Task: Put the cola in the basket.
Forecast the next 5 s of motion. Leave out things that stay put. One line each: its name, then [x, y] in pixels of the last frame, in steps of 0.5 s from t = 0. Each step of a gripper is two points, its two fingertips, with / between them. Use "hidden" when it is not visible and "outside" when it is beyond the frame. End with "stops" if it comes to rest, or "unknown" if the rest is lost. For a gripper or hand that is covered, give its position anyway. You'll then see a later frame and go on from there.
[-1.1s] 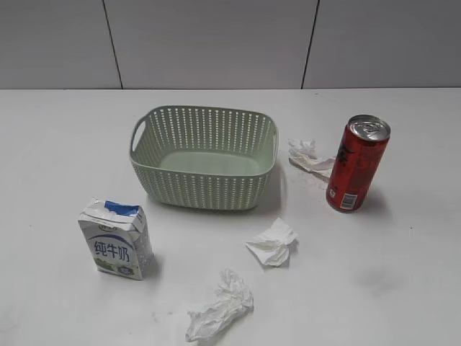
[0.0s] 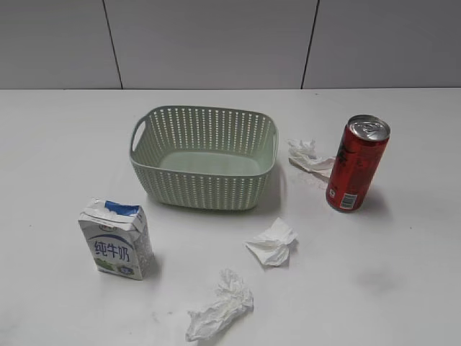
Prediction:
red cola can: [358, 163] [358, 163] [358, 163] [358, 163] [358, 160] [358, 154] [358, 149] [352, 48] [251, 68] [217, 123] [202, 147]
robot's right gripper: outside outside [424, 102]/outside [355, 116]/[395, 108] [342, 139]/[380, 134] [337, 151]/[371, 147] [339, 135]/[372, 130] [333, 25]/[370, 19] [227, 53]/[262, 41] [178, 119]/[209, 105] [183, 144]/[211, 130]

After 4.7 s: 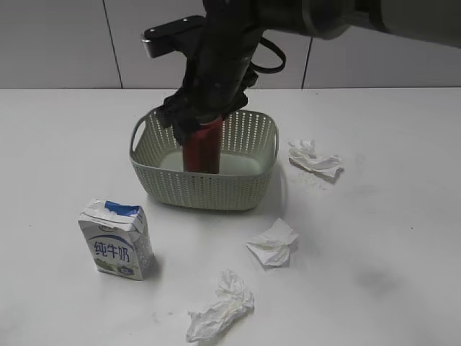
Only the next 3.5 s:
robot's right gripper: [181, 138]/[210, 124] [180, 142]/[213, 125] [187, 30]/[227, 17] [352, 4]/outside [423, 6]/outside outside outside outside

